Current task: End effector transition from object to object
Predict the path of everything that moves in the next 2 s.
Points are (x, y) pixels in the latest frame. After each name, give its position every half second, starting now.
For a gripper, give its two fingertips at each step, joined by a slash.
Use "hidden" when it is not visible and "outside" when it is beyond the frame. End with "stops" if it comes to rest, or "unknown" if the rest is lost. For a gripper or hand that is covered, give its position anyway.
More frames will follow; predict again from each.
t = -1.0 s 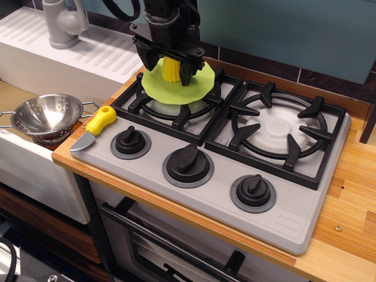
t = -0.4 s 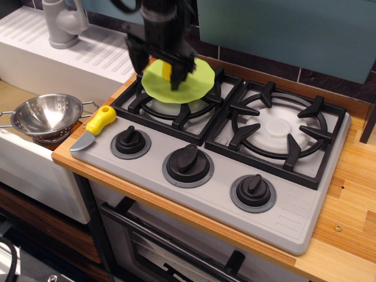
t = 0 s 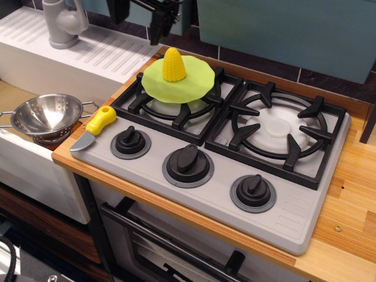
black robot gripper: (117, 23)/(154, 45) (94, 38)/(131, 59) (83, 74)/(120, 93) (80, 100)/(116, 118) (80, 114)/(115, 129)

